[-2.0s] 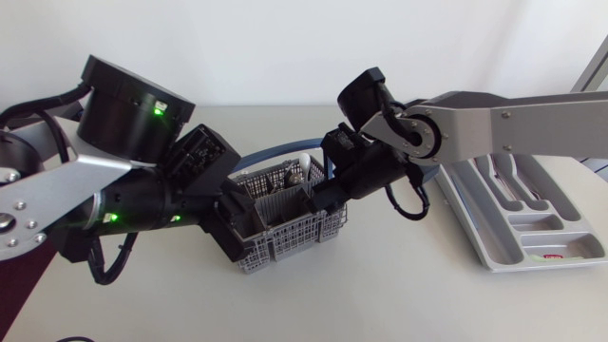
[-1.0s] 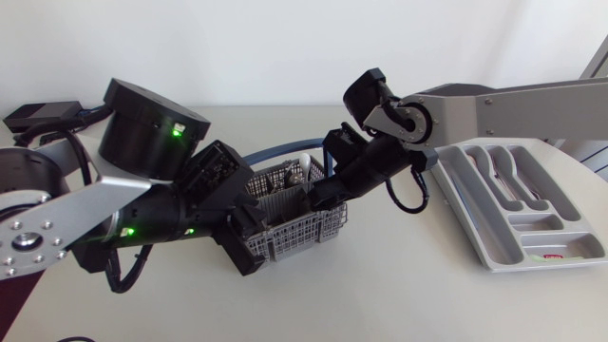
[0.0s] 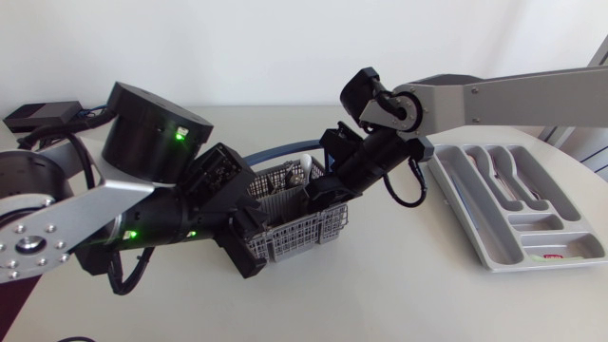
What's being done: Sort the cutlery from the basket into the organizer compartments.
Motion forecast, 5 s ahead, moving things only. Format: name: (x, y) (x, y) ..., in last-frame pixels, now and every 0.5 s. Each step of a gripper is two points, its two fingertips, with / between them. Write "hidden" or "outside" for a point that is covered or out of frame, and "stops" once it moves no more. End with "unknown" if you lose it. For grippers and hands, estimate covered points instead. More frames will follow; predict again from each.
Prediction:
small metal spoon: hidden hidden hidden hidden hidden hidden hidden (291, 197) (320, 169) (348, 142) (374, 139)
robot's left gripper: (258, 213)/(267, 225) (257, 216)/(267, 228) (258, 218)/(267, 231) (258, 218)/(267, 231) (258, 218)/(267, 231) (257, 220)/(266, 232) (252, 217)/(262, 230) (245, 209)/(258, 227) (251, 207)/(266, 230) (284, 167)/(302, 186) (297, 144)/(316, 155)
robot's right gripper: (307, 215)/(318, 211) (302, 217)/(313, 214) (300, 219)/(311, 215) (303, 218)/(308, 216) (300, 216)/(303, 216) (297, 215)/(297, 215) (297, 211)/(297, 211) (312, 187)/(312, 187) (390, 177)/(390, 177) (413, 131)/(413, 131) (406, 137)/(406, 137)

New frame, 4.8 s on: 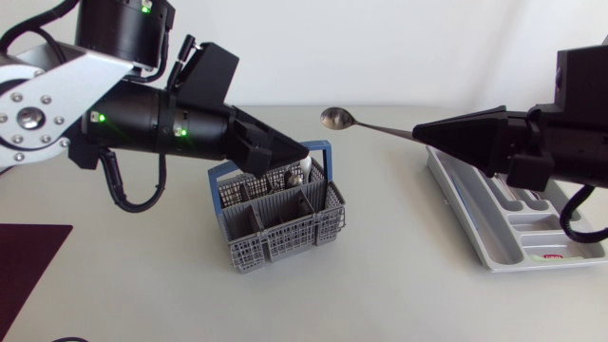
small metal spoon: (366, 125) (387, 160) (427, 180) (386, 210) (365, 225) (348, 237) (347, 238) (342, 245) (340, 241) (334, 238) (326, 246)
robot's left gripper: (292, 152)/(310, 164) (298, 144)/(317, 157) (303, 155)/(322, 173) (324, 179)/(336, 209) (344, 223)/(349, 261) (345, 231)/(349, 261) (347, 239)/(349, 254) (349, 255)/(349, 256) (345, 252)/(345, 252) (326, 260)/(326, 260) (326, 265)/(326, 265)
robot's right gripper: (410, 131)/(410, 131) (420, 164)/(420, 164) (462, 180)/(462, 180) (428, 207)/(428, 207) (393, 226)/(393, 226) (385, 233)/(385, 233) (386, 232)/(386, 232) (383, 234)/(383, 234) (390, 246)/(394, 228) (389, 260)/(405, 222) (376, 252)/(389, 214)

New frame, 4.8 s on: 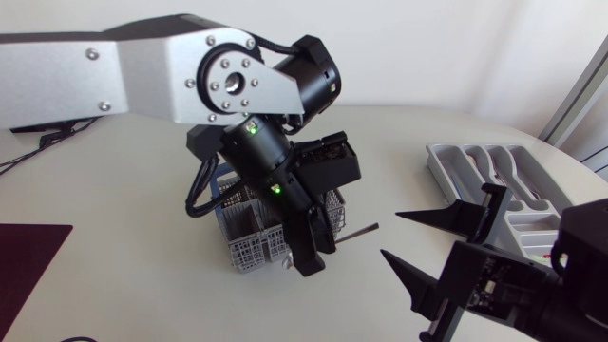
small metal spoon: (329, 244) (322, 249) (316, 254) (311, 253) (308, 248) (312, 256) (333, 253) (393, 241) (449, 219) (508, 224) (553, 229)
robot's left gripper: (328, 260)/(328, 260) (323, 264)/(323, 264) (320, 267)/(320, 267) (317, 271)/(317, 271) (318, 266)/(319, 267) (318, 263)/(322, 270) (314, 218)/(319, 227) (305, 167)/(312, 175) (285, 141)/(293, 150) (272, 140)/(281, 149) (275, 148)/(285, 157)
robot's right gripper: (382, 253)/(397, 215) (357, 256)/(366, 219) (336, 256)/(339, 236) (330, 254)/(331, 248) (331, 251)/(331, 249) (334, 255)/(334, 254) (357, 253)/(357, 253) (411, 250)/(411, 250) (466, 235)/(466, 235) (521, 238)/(521, 238) (570, 241)/(570, 241)

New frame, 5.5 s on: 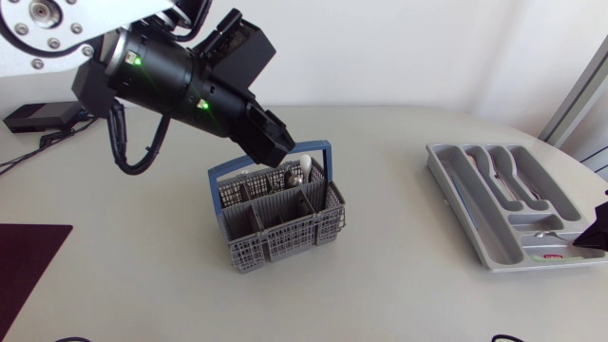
small metal spoon: (555, 237) (541, 244) (541, 247) (541, 245) (540, 243) (539, 241) (539, 239) (539, 239) hidden hidden hidden
robot's left gripper: (278, 141)/(293, 156) (278, 141)/(293, 156) (279, 138)/(294, 153) (279, 138)/(295, 153) (274, 148)/(289, 163) (251, 146)/(266, 161) (224, 153)/(241, 168) (196, 168)/(212, 180) (172, 170)/(179, 173) (206, 181)/(206, 181) (224, 195)/(224, 195)
robot's right gripper: (572, 247)/(572, 247) (551, 256)/(551, 256) (552, 256)/(552, 256) (553, 253)/(551, 249) (553, 244)/(550, 225) (562, 198)/(571, 172) (503, 183)/(522, 156) (426, 191)/(444, 164) (378, 197)/(382, 189) (338, 230)/(338, 229) (328, 216)/(328, 216)

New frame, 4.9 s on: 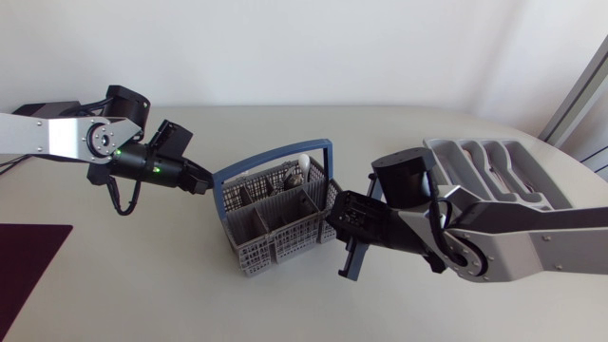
gray cutlery basket with blue handle: (281, 212) (288, 215) (288, 219) (288, 219) (288, 219) (288, 219) (288, 219) (288, 219) (287, 219) (294, 216) (299, 213)
metal table knife: (323, 192) (294, 183) (283, 187) (283, 187) (283, 187) (283, 187) (283, 187) (283, 187) (283, 187) (295, 186) (311, 178)
robot's left gripper: (225, 190)/(225, 190) (240, 232)/(240, 232) (231, 229)/(231, 229) (230, 218)/(230, 220) (235, 212)/(236, 215) (241, 213)/(242, 216) (244, 213)/(245, 216) (241, 207)/(243, 210) stops
robot's right gripper: (327, 221)/(327, 221) (333, 187)/(333, 187) (346, 170)/(346, 170) (346, 191)/(349, 186) (320, 183)/(328, 173) (307, 188)/(314, 178) (285, 201)/(291, 190) (273, 202)/(278, 192) (270, 195)/(271, 193) (280, 196)/(280, 196) (298, 177)/(298, 177)

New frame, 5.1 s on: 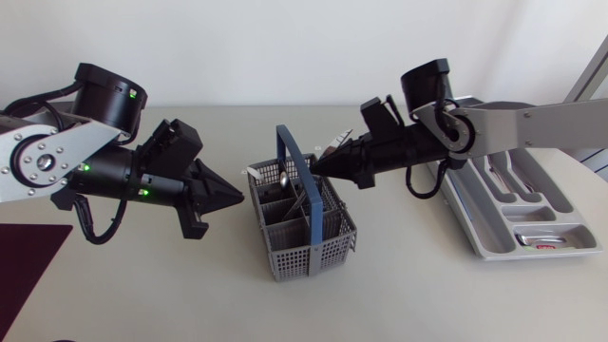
metal table knife: (314, 176) (363, 141) (433, 131) (502, 121) (557, 129) (575, 148) (568, 159) (557, 165) (546, 171) (537, 176) hidden
robot's left gripper: (242, 204)/(243, 208) (238, 198)/(240, 202) (235, 194)/(237, 198) (236, 195)/(238, 199) (239, 196)/(241, 201) (239, 197)/(241, 202) (238, 197)/(240, 202) (238, 197)/(240, 201) (230, 194)/(232, 198) (223, 172)/(226, 175) (231, 154)/(233, 156)
robot's right gripper: (307, 171)/(307, 171) (353, 133)/(353, 133) (406, 114)/(406, 114) (496, 103)/(496, 103) (559, 121)/(559, 121) (570, 145)/(570, 145) (560, 163)/(560, 163) (541, 164)/(541, 164) (524, 168)/(531, 167) (478, 152)/(487, 148) (390, 198)/(397, 189)

